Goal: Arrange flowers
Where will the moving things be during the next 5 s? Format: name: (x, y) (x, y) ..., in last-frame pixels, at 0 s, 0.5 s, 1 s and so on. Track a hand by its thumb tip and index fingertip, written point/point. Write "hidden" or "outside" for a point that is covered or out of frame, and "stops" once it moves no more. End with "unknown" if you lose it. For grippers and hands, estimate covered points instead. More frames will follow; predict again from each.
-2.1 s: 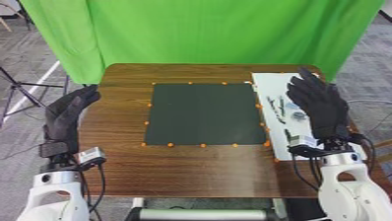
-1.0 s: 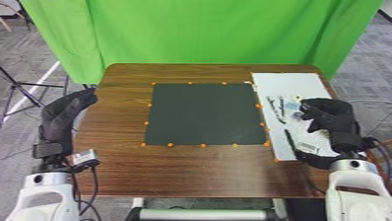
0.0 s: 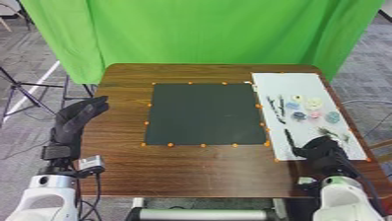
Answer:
single dark green leafy stem: (291, 142) (291, 142) (284, 144) (278, 141) (270, 126) (225, 115) (188, 119) (175, 124) (174, 125) (179, 123) (182, 124)
left robot hand: (91, 107)/(108, 106) (93, 108)/(110, 106) (93, 108)/(110, 107) (85, 107)/(102, 105) (70, 106)/(86, 105) (61, 114)/(77, 114) (62, 119)/(78, 120) (66, 120)/(81, 121) (69, 121)/(85, 122) (73, 123)/(88, 125) (74, 125)/(89, 127)
right robot hand: (294, 151)/(304, 149) (289, 154)/(297, 150) (287, 155)/(292, 151) (286, 151)/(289, 148) (277, 136)/(277, 132) (236, 125)/(234, 120) (202, 125)/(201, 120) (189, 128)/(187, 124) stops

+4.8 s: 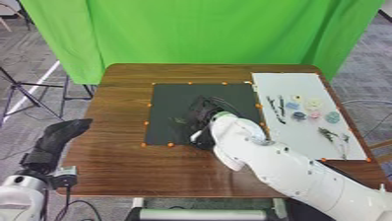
single dark green leafy stem: (183, 122) (182, 127) (178, 129) (175, 128) (175, 128) (176, 130) (176, 131) (175, 132) stops
left robot hand: (75, 125)/(90, 126) (73, 127)/(88, 128) (73, 128)/(88, 129) (75, 129)/(90, 130) (76, 130)/(91, 130) (76, 131)/(92, 131) (77, 131)/(92, 131) (78, 132)/(93, 131) (78, 132)/(94, 131) (79, 132)/(94, 131) (82, 131)/(96, 131)
right robot hand: (191, 127)/(187, 122) (187, 131)/(183, 126) (181, 134)/(178, 129) (179, 134)/(176, 129) (178, 134)/(175, 128) (178, 133)/(173, 127) (177, 133)/(171, 126) (177, 135)/(170, 126) (176, 137)/(169, 127) (176, 138)/(169, 129) (226, 133)/(215, 120)

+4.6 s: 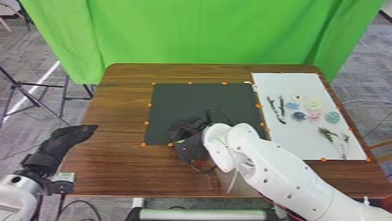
branched light green sprig: (335, 141) (335, 141) (335, 141) (335, 141) (335, 141) (335, 141) (337, 131) (312, 110) (256, 105) (206, 115) (197, 128)
left robot hand: (79, 132)/(94, 131) (83, 131)/(97, 131) (86, 129)/(99, 131) (90, 129)/(102, 131) (94, 131)/(105, 133) (98, 132)/(109, 134) (99, 131)/(110, 134) (100, 131)/(111, 133) (99, 131)/(110, 133) (99, 133)/(110, 136) (103, 136)/(115, 139)
right robot hand: (176, 139)/(168, 129) (239, 132)/(226, 118) (301, 125)/(284, 106) (353, 127)/(333, 107) (352, 151)/(333, 133) (342, 156)/(330, 148) (342, 142)/(336, 136) (319, 121)/(313, 116) (265, 115)/(259, 110) (216, 123)/(211, 117) (206, 134)/(202, 128)

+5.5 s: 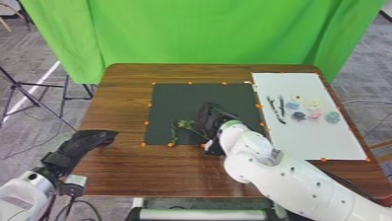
left robot hand: (104, 136)/(115, 139) (104, 136)/(115, 139) (105, 136)/(116, 139) (105, 136)/(116, 139) (106, 136)/(117, 139) (106, 136)/(117, 139) (107, 136)/(118, 139) (108, 135)/(119, 139) (109, 135)/(120, 138) stops
right robot hand: (203, 134)/(198, 128) (202, 133)/(197, 127) (202, 136)/(190, 122) (201, 130)/(190, 117) (183, 141)/(170, 124) (190, 152)/(179, 141) (187, 148)/(177, 138) (184, 144)/(174, 135) (181, 141)/(171, 132) (186, 139)/(177, 132) (188, 134)/(176, 126)

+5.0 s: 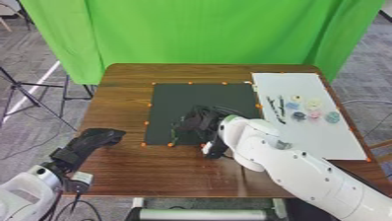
right robot hand: (188, 134)/(176, 126) (193, 111)/(182, 96) (304, 91)/(284, 74) (295, 110)/(276, 95) (287, 118)/(275, 107) (282, 121)/(274, 115) (279, 122)/(274, 119) (281, 113)/(275, 110) (284, 105)/(275, 99) (285, 115)/(270, 106) (282, 122)/(267, 115)

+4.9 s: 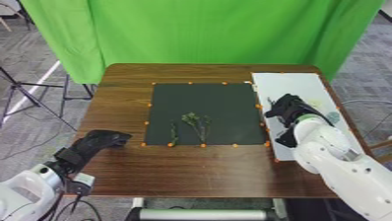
forked dark green sprig: (277, 110) (280, 113) (281, 115) (274, 120) (262, 120) (245, 122) (236, 126) (234, 128) (232, 130) (230, 131) (229, 132)
right robot hand: (282, 122)/(265, 115) (281, 122)/(273, 118) (280, 122)/(276, 118) (276, 121)/(271, 117) (266, 110)/(262, 106) (252, 110)/(247, 105) (242, 120)/(237, 116) (239, 130)/(234, 126) (237, 135)/(232, 130) (236, 137)/(229, 131) (237, 131)/(229, 120)

